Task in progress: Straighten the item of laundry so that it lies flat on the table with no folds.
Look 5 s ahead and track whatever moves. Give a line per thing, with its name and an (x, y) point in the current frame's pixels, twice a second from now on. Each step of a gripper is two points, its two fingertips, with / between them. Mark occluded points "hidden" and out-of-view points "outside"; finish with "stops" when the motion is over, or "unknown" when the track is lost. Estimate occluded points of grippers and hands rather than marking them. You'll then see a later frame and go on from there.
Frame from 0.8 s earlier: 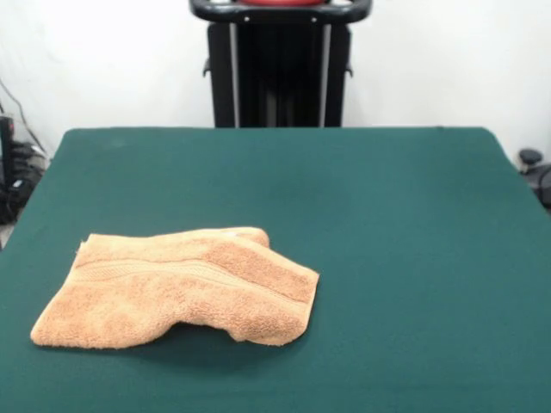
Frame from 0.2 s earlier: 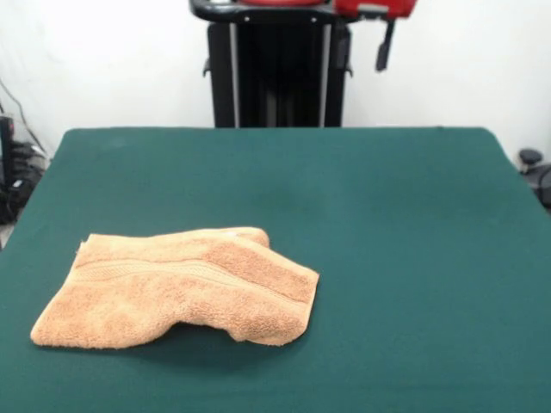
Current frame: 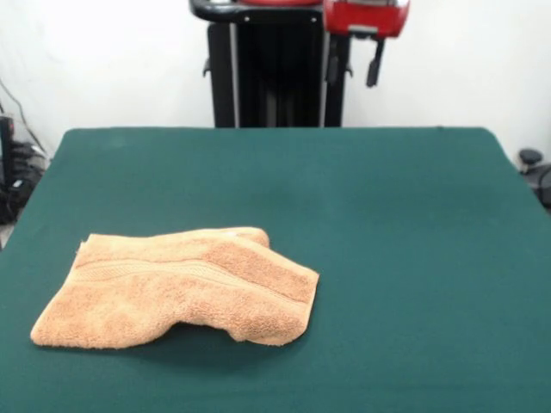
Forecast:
red robot gripper with black fingers: (331, 83)/(371, 86) (311, 118)/(350, 119) (298, 155)/(339, 155) (285, 193)/(330, 194) (252, 213)/(301, 216) (202, 223)/(254, 228) (156, 229)/(209, 235) (142, 231)/(194, 238) (154, 235)/(207, 240) (177, 242)/(229, 245) (217, 248)/(267, 250)

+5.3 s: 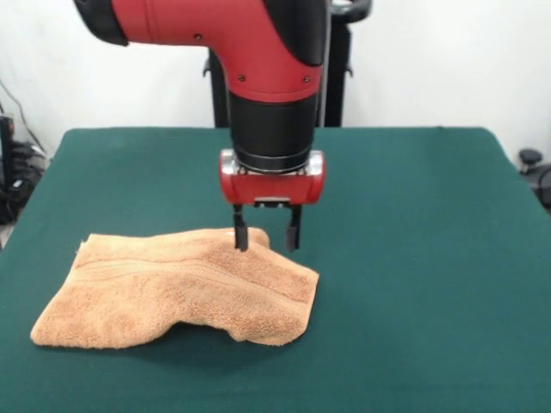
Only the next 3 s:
red robot gripper with black fingers: (242, 250)/(292, 250) (258, 237)/(308, 236) (268, 222)/(318, 221) (267, 211)/(313, 212) (283, 209)/(302, 210) (282, 209)/(303, 209) (271, 209)/(311, 209)

